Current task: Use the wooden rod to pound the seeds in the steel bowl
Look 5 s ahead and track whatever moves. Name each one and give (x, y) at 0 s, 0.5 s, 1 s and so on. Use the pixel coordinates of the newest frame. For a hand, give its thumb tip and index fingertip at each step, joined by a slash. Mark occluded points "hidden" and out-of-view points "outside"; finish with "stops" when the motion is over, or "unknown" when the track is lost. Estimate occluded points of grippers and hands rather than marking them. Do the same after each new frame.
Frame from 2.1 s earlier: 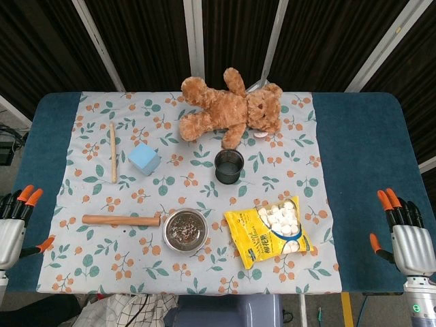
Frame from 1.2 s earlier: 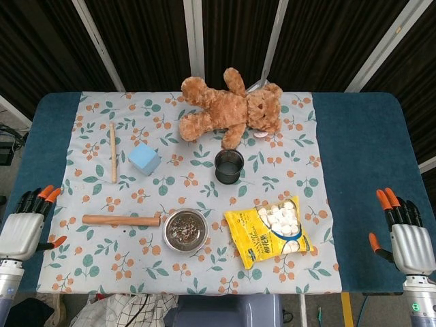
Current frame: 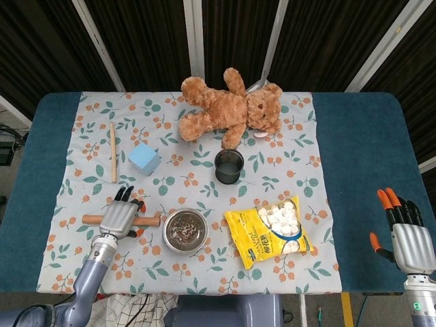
thick brown wooden rod: (121, 221) (121, 221) (120, 226) (119, 238) (118, 230) (113, 216) (123, 191) stops
left robot hand: (143, 230)/(144, 210) (147, 228)/(147, 211) (151, 227)/(150, 211) (150, 224)/(146, 213) (145, 213)/(140, 202) (136, 197)/(127, 187) (133, 180)/(124, 174) (128, 175)/(119, 171) (124, 174)/(114, 170) (126, 176)/(116, 172) (128, 176)/(118, 172)

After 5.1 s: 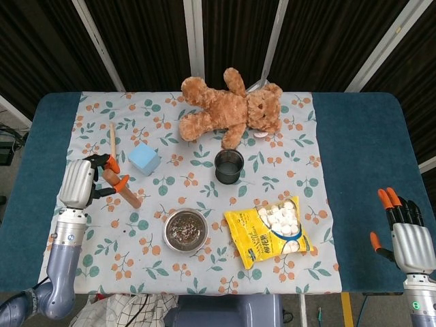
thick brown wooden rod: (122, 189) (127, 190) (154, 198) (181, 206) (188, 215) (187, 217) (188, 217) (190, 215) (187, 218) (187, 220) (186, 212)
left robot hand: (128, 176)/(119, 172) (134, 177)/(125, 173) (162, 186)/(153, 181) (191, 197)/(182, 190) (200, 206)/(192, 198) (201, 210)/(192, 202) (202, 210)/(193, 202) (203, 208)/(194, 201) (201, 212)/(193, 204) (200, 214)/(192, 207) (198, 205)/(190, 198)

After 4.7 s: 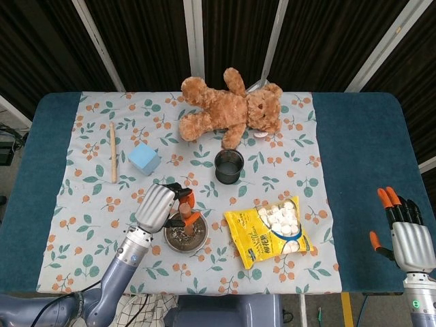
thick brown wooden rod: (187, 219) (185, 206) (178, 202) (138, 187) (84, 185) (81, 192) (86, 200) (97, 208) (102, 206) (112, 192) (112, 192)
left robot hand: (200, 213)/(191, 206) (198, 199)/(189, 193) (191, 195)/(182, 188) (150, 179)/(140, 173) (99, 176)/(90, 170) (98, 186)/(89, 180) (106, 198)/(100, 188) (119, 208)/(120, 185) (122, 210)/(125, 176) (119, 210)/(119, 170) (109, 211)/(108, 170)

